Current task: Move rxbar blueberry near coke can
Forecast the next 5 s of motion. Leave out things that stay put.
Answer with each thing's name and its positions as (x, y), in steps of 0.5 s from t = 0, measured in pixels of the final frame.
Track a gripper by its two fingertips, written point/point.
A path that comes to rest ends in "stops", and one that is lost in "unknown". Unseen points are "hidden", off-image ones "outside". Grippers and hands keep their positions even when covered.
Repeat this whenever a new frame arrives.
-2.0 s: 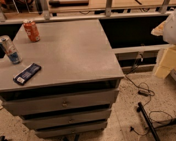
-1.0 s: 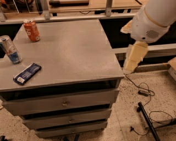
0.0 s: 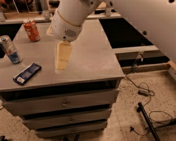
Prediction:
dark blue RXBAR snack bar: (27, 74) (27, 74) (27, 74) (27, 74) (27, 74) (27, 74) (27, 74) (25, 73) (23, 72) (22, 72) (26, 70)
robot gripper with yellow fingers: (59, 72)/(47, 33) (56, 73)/(47, 35) (51, 74)/(46, 40) (46, 75)/(43, 45) (41, 77)/(37, 48) (36, 78)/(30, 52) (32, 78)/(27, 55) (28, 74)/(26, 62) (26, 72)/(24, 64) (25, 73)/(24, 64) (29, 70)/(28, 61)

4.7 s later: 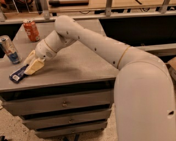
dark blue RXBAR snack bar: (22, 72) (28, 68) (34, 65) (41, 60) (49, 55) (61, 48) (64, 39) (61, 35) (57, 39) (54, 39) (52, 38)
robot gripper with yellow fingers: (25, 73)/(24, 64) (30, 69)/(30, 60) (35, 65)/(36, 55) (41, 61)/(43, 51) (49, 56)/(51, 46) (61, 48)/(64, 40) (64, 39)/(67, 32) (61, 35)/(64, 28) (57, 39)/(60, 33) (54, 39)/(57, 33) (51, 37)/(55, 31)

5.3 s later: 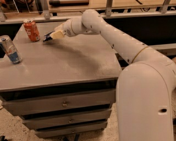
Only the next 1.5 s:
robot gripper with yellow fingers: (50, 35)/(54, 29) (49, 34)/(54, 28) (49, 36)/(57, 26) (50, 41)/(63, 24)

